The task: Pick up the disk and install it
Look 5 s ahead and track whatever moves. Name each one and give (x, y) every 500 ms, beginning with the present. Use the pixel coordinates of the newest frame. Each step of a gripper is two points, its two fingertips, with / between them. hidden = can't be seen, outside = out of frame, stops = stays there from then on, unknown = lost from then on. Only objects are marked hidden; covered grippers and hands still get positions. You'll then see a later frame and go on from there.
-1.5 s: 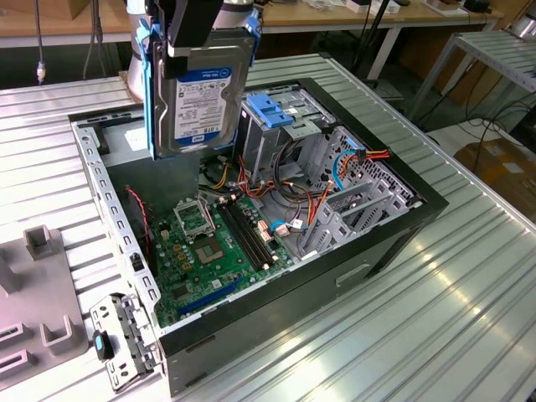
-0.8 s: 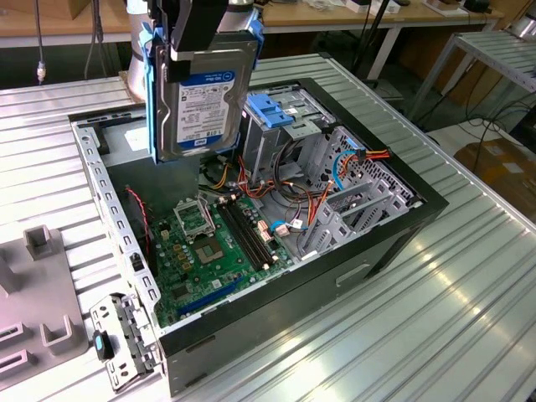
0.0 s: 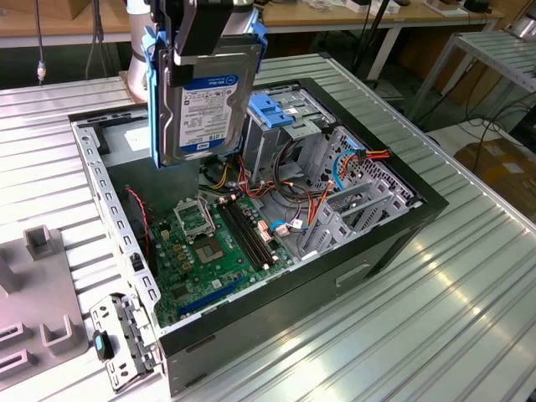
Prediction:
hard disk in blue caddy: (204, 98) (207, 98) (210, 99) (213, 99) (216, 102) (219, 105) (223, 106) (233, 106) (242, 106) (250, 106) (254, 107)
gripper: (173, 68)/(184, 85) (175, 69)/(186, 86) (180, 69)/(191, 86) (183, 69)/(194, 87) (186, 73)/(197, 90) (189, 76)/(200, 94) (192, 78)/(204, 96) (197, 78)/(208, 96) (201, 78)/(213, 96) (227, 77)/(239, 94) (227, 77)/(239, 95)

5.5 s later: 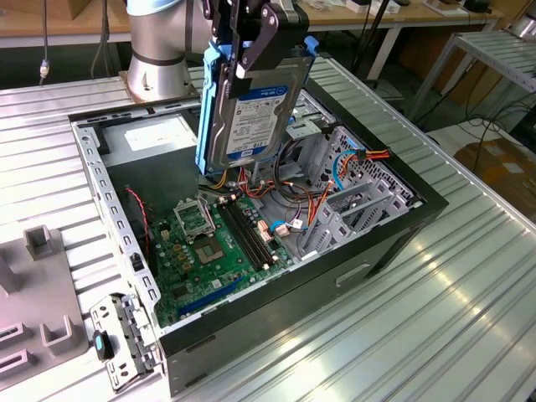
hard disk in blue caddy: (255, 107) (257, 109) (262, 111) (269, 111) (271, 112) (274, 113) (277, 118) (281, 122) (285, 127) (289, 132) (292, 137)
gripper: (228, 79)/(240, 96) (230, 81)/(243, 99) (235, 83)/(248, 100) (243, 82)/(256, 99) (246, 83)/(258, 100) (248, 85)/(261, 102) (251, 88)/(264, 105) (255, 93)/(268, 111) (259, 98)/(273, 116) (262, 101)/(276, 120) (266, 106)/(280, 125)

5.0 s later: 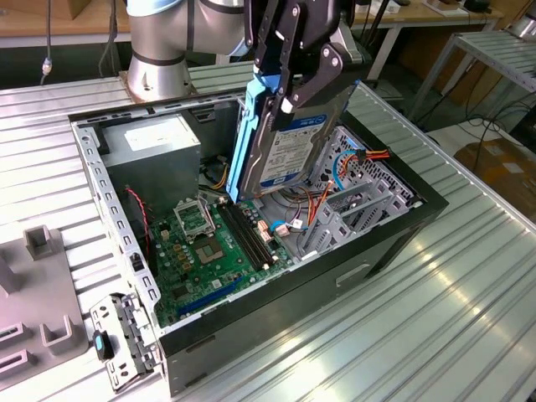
hard disk in blue caddy: (292, 137) (300, 138) (309, 140) (314, 141) (322, 140) (329, 139) (335, 140) (340, 142) (345, 145) (351, 146) (357, 147)
gripper: (266, 106)/(280, 125) (275, 109)/(290, 128) (287, 110)/(302, 129) (291, 111)/(306, 130) (300, 111)/(315, 129) (309, 110)/(324, 128) (319, 108)/(334, 126) (324, 110)/(339, 127) (328, 114)/(344, 132) (336, 121)/(352, 139) (347, 122)/(362, 140)

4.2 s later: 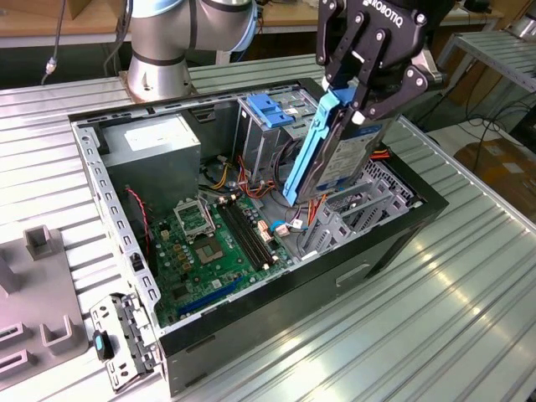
hard disk in blue caddy: (348, 146) (354, 147) (360, 148) (366, 149) (371, 148) (377, 147) (378, 148) (380, 148) (382, 148) stops
gripper: (331, 118)/(347, 135) (340, 122)/(356, 139) (350, 123)/(366, 140) (358, 123)/(374, 139) (364, 122)/(380, 139) (371, 122)/(387, 138) (375, 121)/(391, 137) (376, 121)/(392, 137) (377, 122)/(393, 138) (379, 123)/(394, 139) (379, 126)/(395, 142)

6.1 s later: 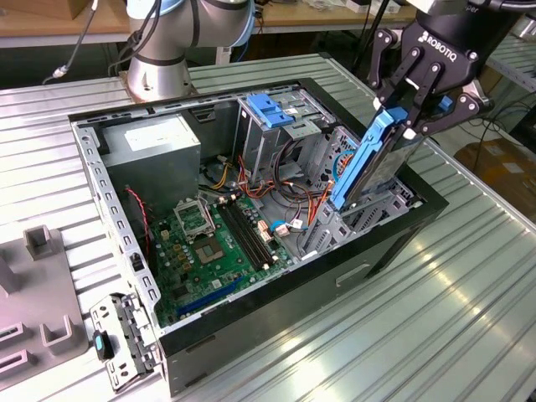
hard disk in blue caddy: (383, 155) (382, 156) (381, 157) (380, 157) (379, 158) (379, 159) (370, 175) (348, 214) (343, 222) stops
gripper: (378, 130)/(394, 145) (378, 131)/(393, 146) (377, 132)/(393, 147) (376, 133)/(392, 149) (376, 135)/(391, 150) (375, 136)/(390, 151) (375, 136)/(390, 151) (374, 136)/(391, 152) (370, 134)/(393, 157) (371, 150)/(382, 162) (373, 164)/(374, 165)

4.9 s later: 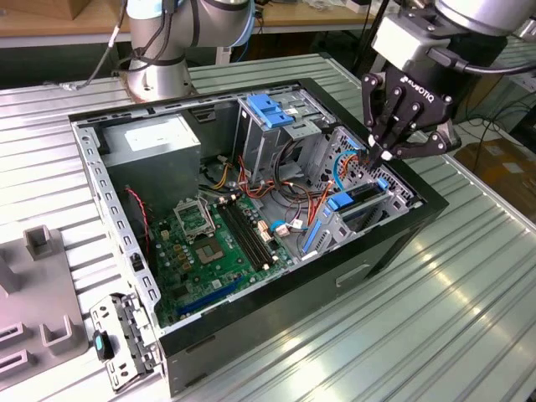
gripper: (373, 163)/(374, 164) (370, 171)/(371, 171) (369, 173)/(369, 173) (369, 173)/(369, 173) (369, 173)/(369, 174) (371, 173)/(371, 173) (381, 169)/(382, 169) (388, 166)/(388, 167) stops

